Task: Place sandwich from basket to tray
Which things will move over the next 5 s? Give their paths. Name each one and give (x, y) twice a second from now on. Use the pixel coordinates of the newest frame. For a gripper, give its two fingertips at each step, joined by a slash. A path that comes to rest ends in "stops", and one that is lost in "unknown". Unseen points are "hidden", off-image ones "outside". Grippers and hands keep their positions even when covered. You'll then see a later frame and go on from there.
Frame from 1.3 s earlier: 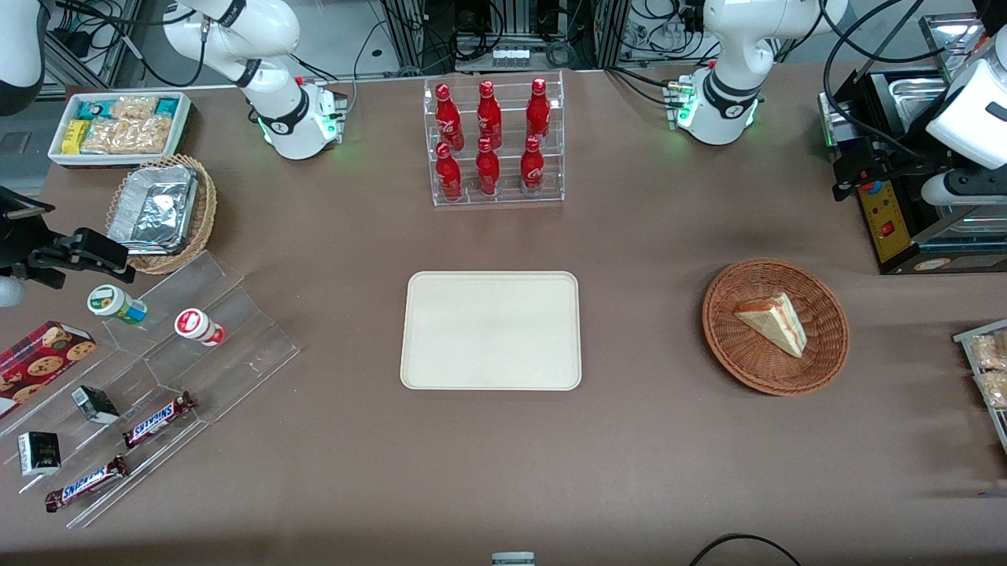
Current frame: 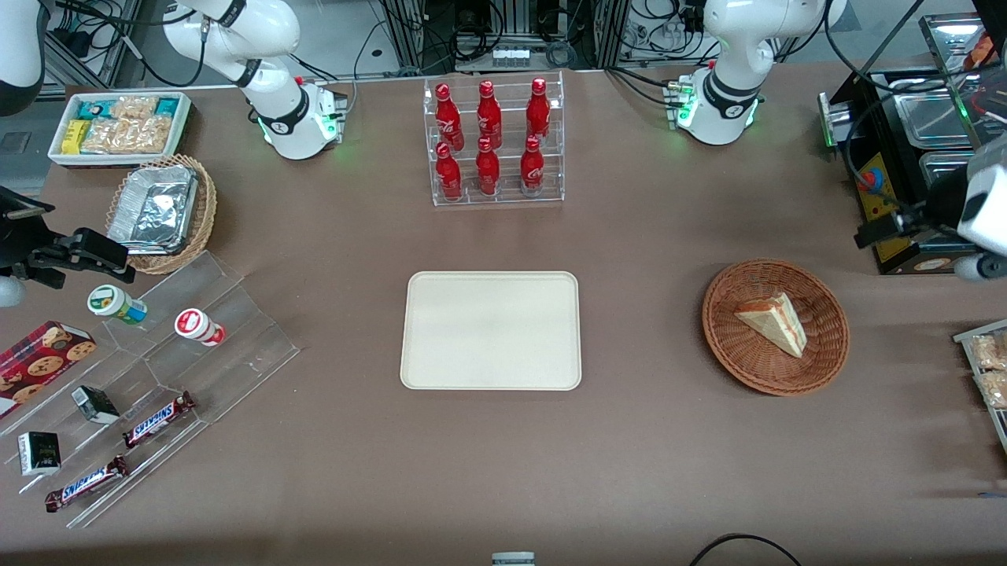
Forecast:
triangular sandwich: (774, 322) (774, 322) (774, 322) (774, 322) (774, 322) (771, 323) (756, 323) (695, 336) (635, 342) (595, 336) (554, 329)
gripper: (860, 242)/(917, 225) (826, 288)/(869, 262) (796, 315)/(824, 284) (780, 330)/(803, 298) (765, 333)/(787, 302) (758, 325)/(769, 311) (767, 308)/(780, 300) (689, 319)/(704, 315) (597, 317)/(613, 316) (544, 312)/(560, 312) (538, 314)/(555, 314)

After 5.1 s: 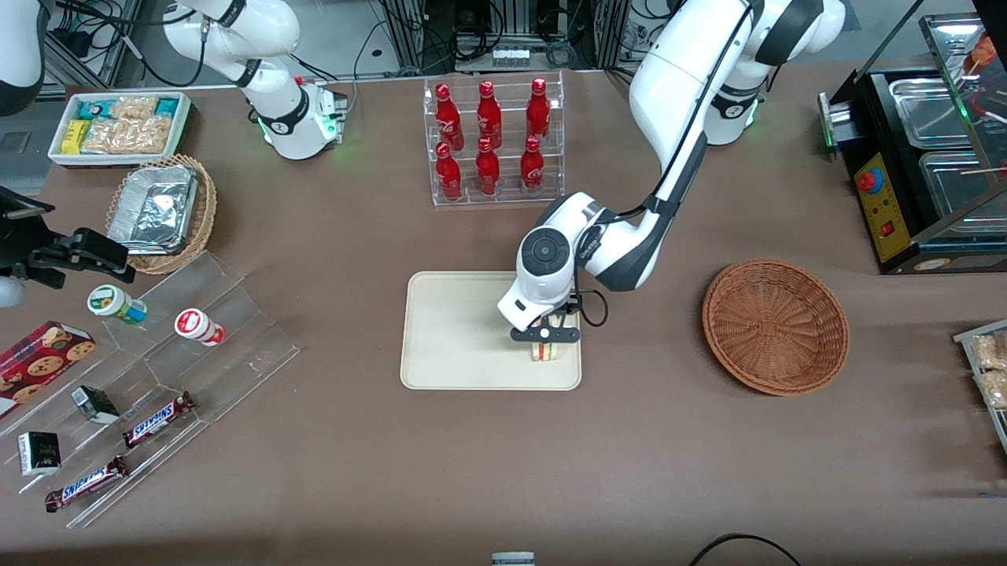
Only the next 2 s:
gripper: (535, 315)/(557, 315) (542, 319)/(587, 316) (655, 315)/(708, 306) (757, 286)/(815, 277) (806, 223)/(870, 214)

